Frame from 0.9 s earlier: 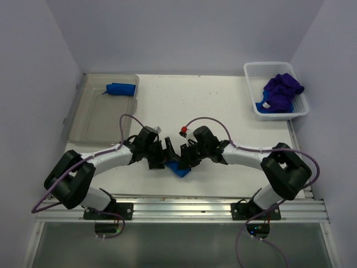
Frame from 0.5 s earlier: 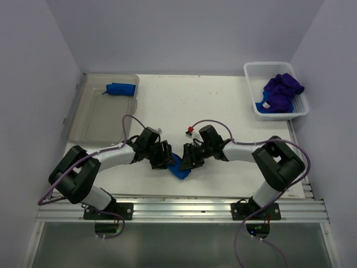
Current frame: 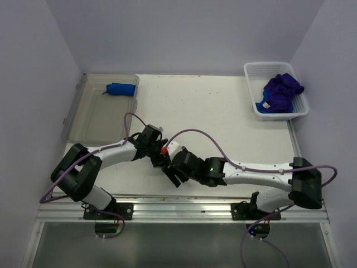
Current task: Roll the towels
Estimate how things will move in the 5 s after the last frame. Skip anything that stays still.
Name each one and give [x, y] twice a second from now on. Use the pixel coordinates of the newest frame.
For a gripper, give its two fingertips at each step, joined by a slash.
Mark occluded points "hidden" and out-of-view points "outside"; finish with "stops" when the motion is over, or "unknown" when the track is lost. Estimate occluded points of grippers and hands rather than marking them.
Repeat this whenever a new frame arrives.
rolled blue towel: hidden [177, 159] [176, 160] [173, 161] [171, 162] [169, 161] [164, 154] [138, 123] [116, 98] [118, 95] [119, 96]
robot's left gripper: [168, 165]/[176, 162] [168, 165]/[177, 162] [165, 163]/[179, 157] [162, 165]/[177, 159] [165, 163]/[177, 157] [166, 162]/[172, 158] [167, 156]/[171, 154] [131, 97]/[134, 93] [113, 99]/[115, 95] [117, 95]/[119, 91] [118, 99]/[123, 85]
robot's right gripper: [171, 176]/[182, 164] [177, 174]/[182, 166] [180, 164]/[184, 160] [176, 167]/[179, 166] [174, 167]/[177, 167] [173, 167]/[176, 167] [178, 161]/[186, 160] [191, 149]/[201, 148] [190, 152]/[201, 152] stops

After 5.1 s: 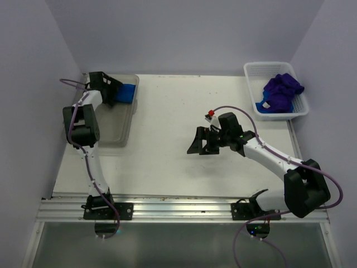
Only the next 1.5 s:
robot's left gripper: [117, 101]/[123, 86] [113, 105]/[121, 90] [108, 99]/[118, 85] [99, 88]/[115, 76]
robot's right gripper: [188, 152]/[199, 153] [187, 151]/[198, 152] [187, 151]/[198, 152] [204, 135]/[220, 135]

